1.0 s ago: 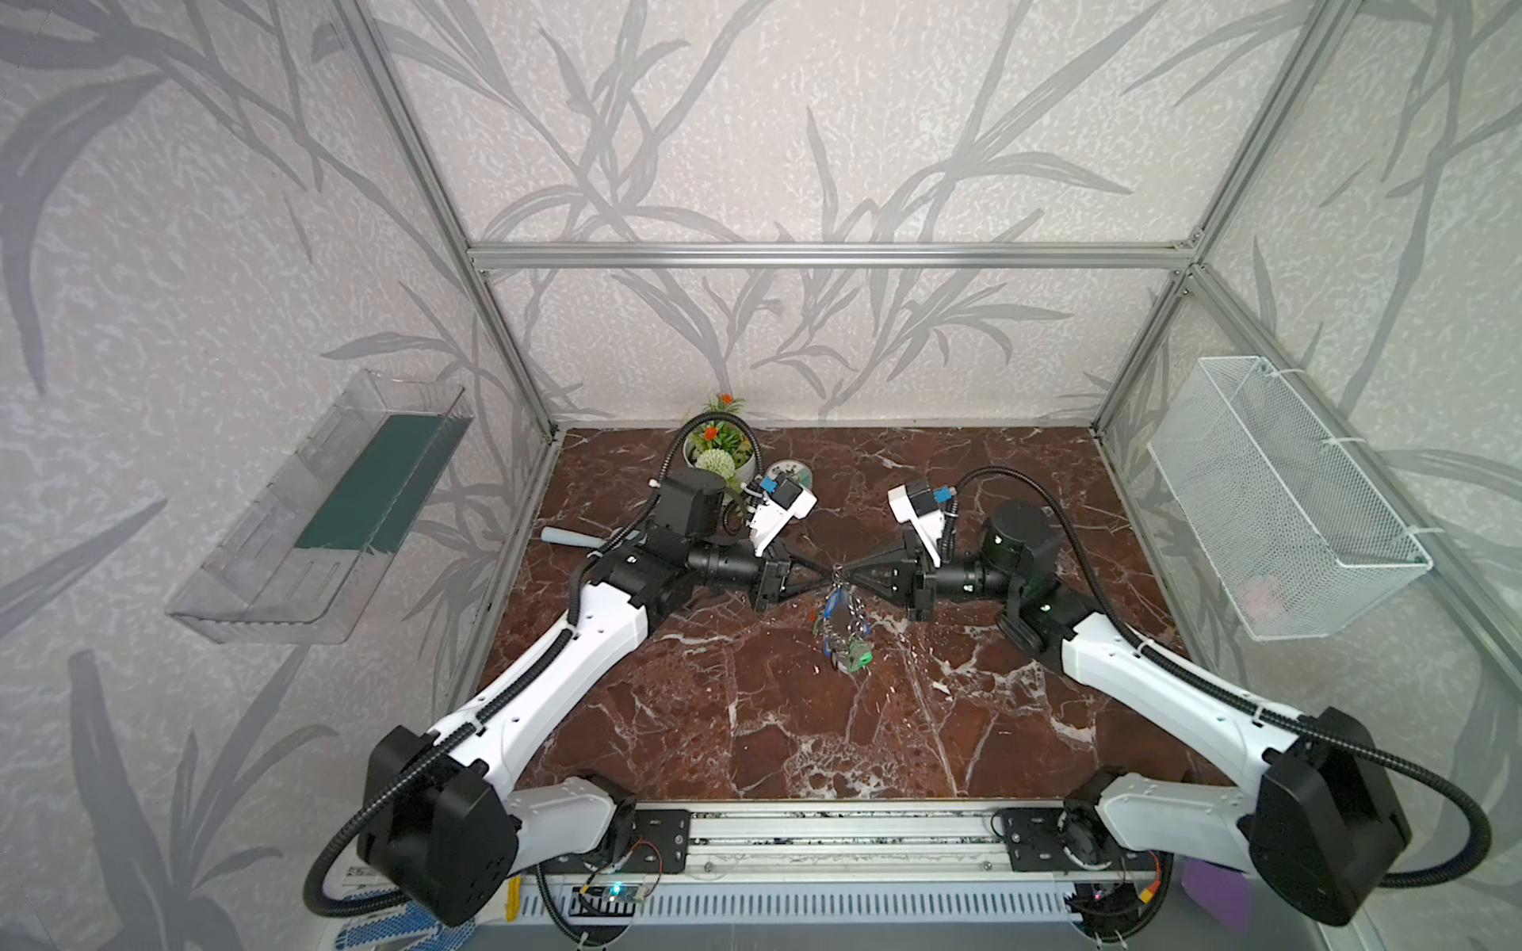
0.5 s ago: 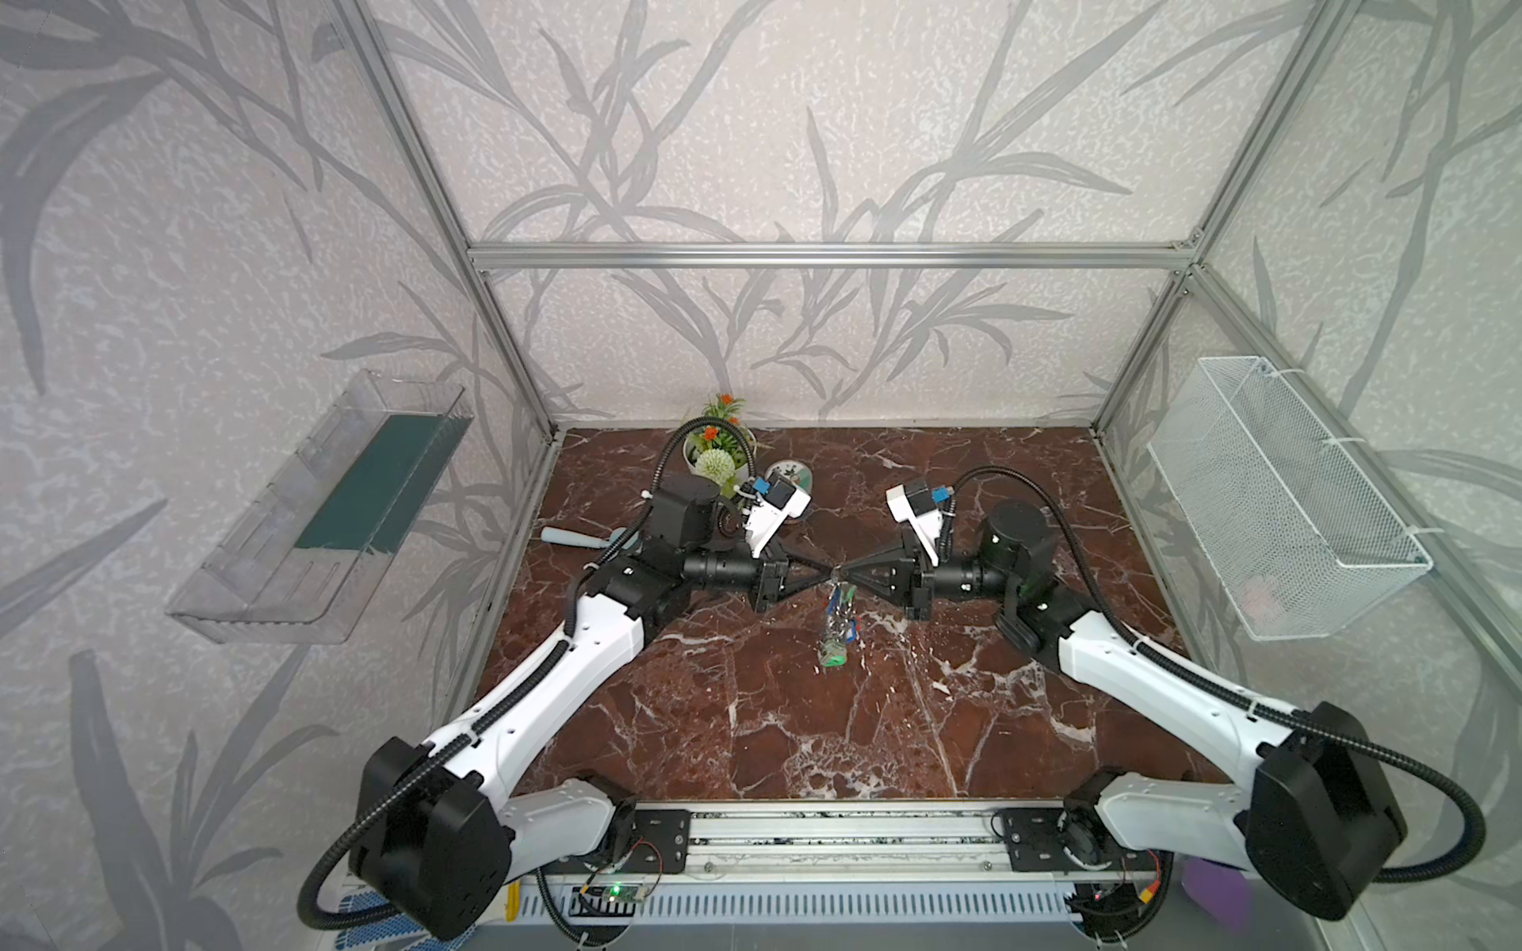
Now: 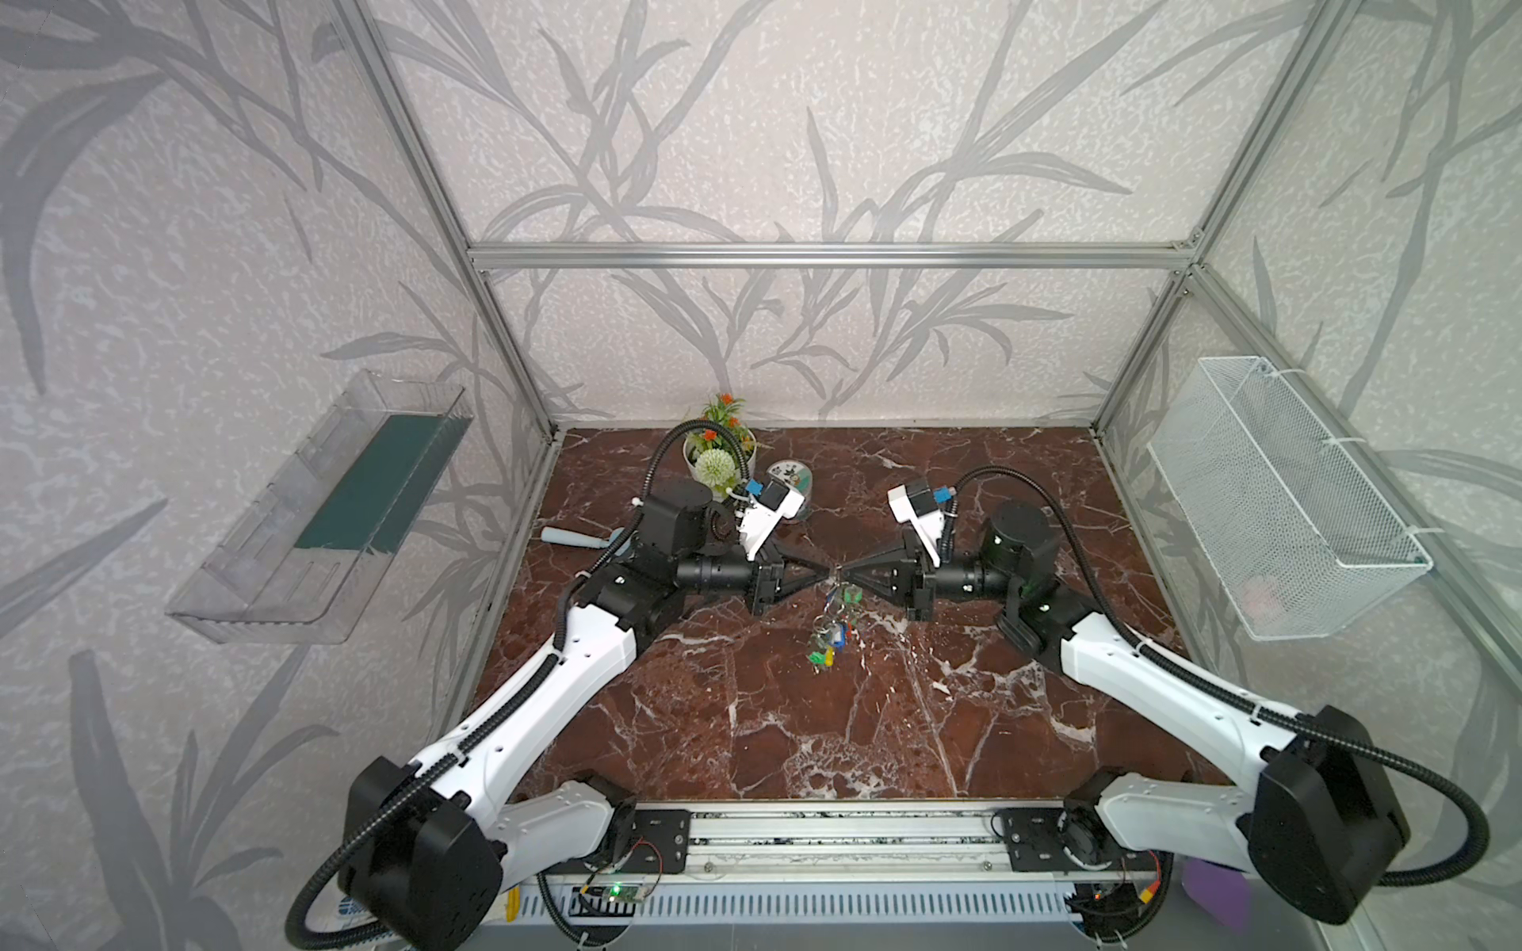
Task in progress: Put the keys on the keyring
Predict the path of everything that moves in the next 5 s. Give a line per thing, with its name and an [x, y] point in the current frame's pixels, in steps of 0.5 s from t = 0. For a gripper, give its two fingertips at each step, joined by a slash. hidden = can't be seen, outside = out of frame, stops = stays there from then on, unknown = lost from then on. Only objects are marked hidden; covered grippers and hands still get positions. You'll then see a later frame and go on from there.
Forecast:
left gripper: [830, 568]/[830, 575] [823, 568]/[823, 575] [830, 602]/[828, 618] [849, 604]/[847, 611] [843, 594]/[841, 601] [838, 584]/[836, 591] [834, 576]/[832, 584] [833, 573]/[831, 582] [826, 568]/[823, 578] [791, 556]/[785, 571] [768, 552]/[762, 569]

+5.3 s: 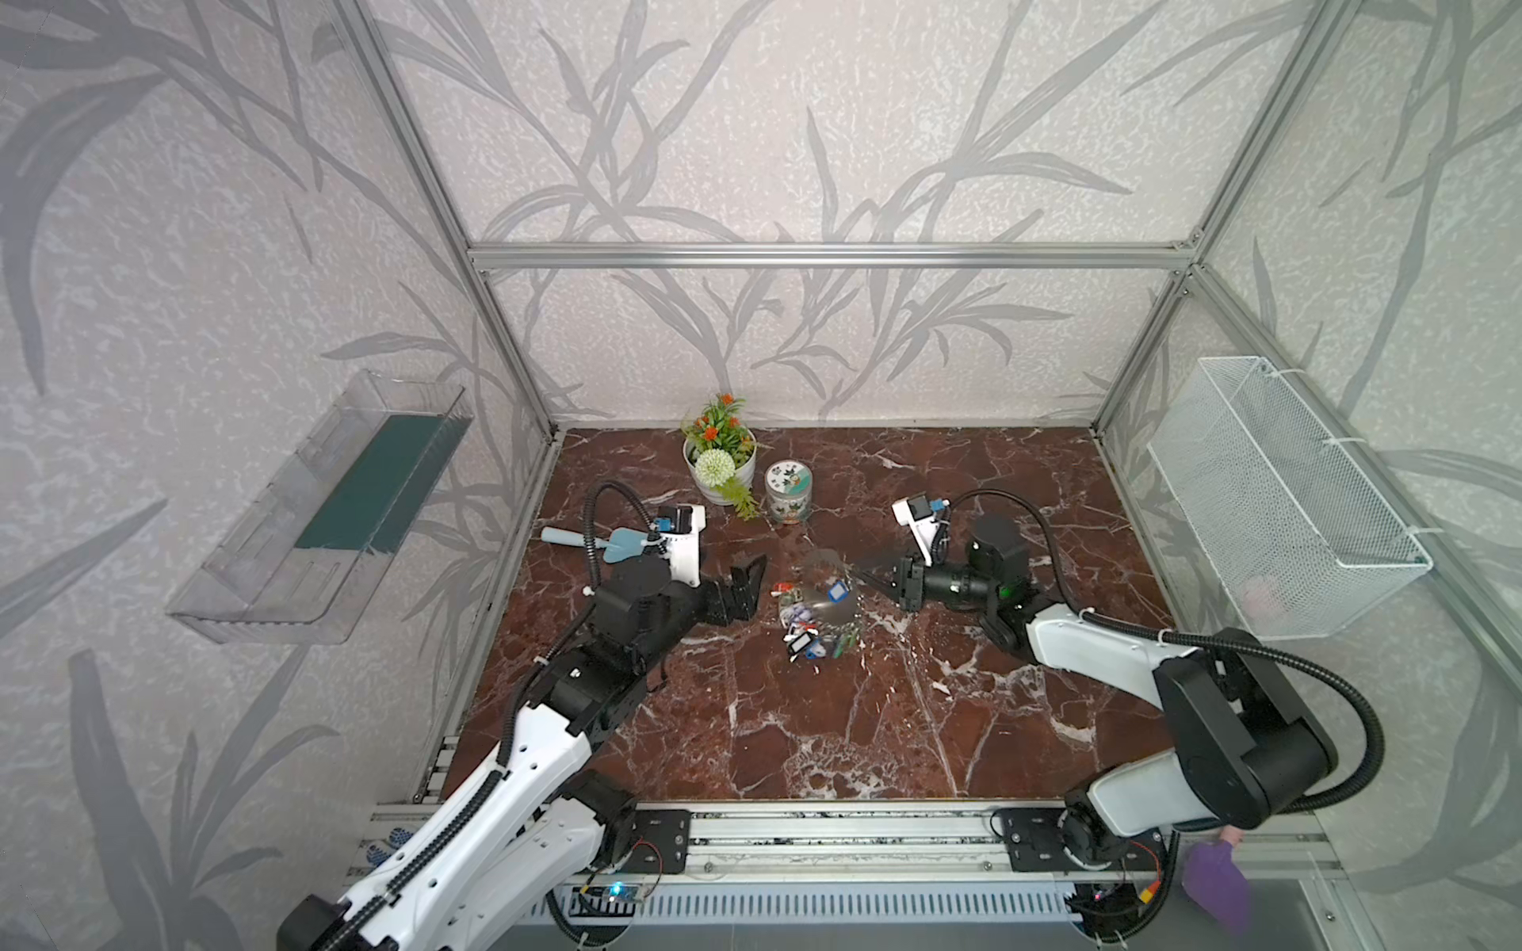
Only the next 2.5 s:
large metal keyring with colorful tagged keys: [818, 604] [851, 616] stops
left gripper: [766, 554]/[761, 571] [756, 542]/[749, 556] [659, 568]/[654, 568] [566, 604]/[576, 593] [568, 584]/[587, 577] [568, 582]/[587, 575]
right gripper: [851, 568]/[851, 575] [899, 561]/[908, 573] [954, 554]/[962, 571] [999, 578]/[1003, 593] [988, 574]/[989, 594] [972, 556]/[977, 580]

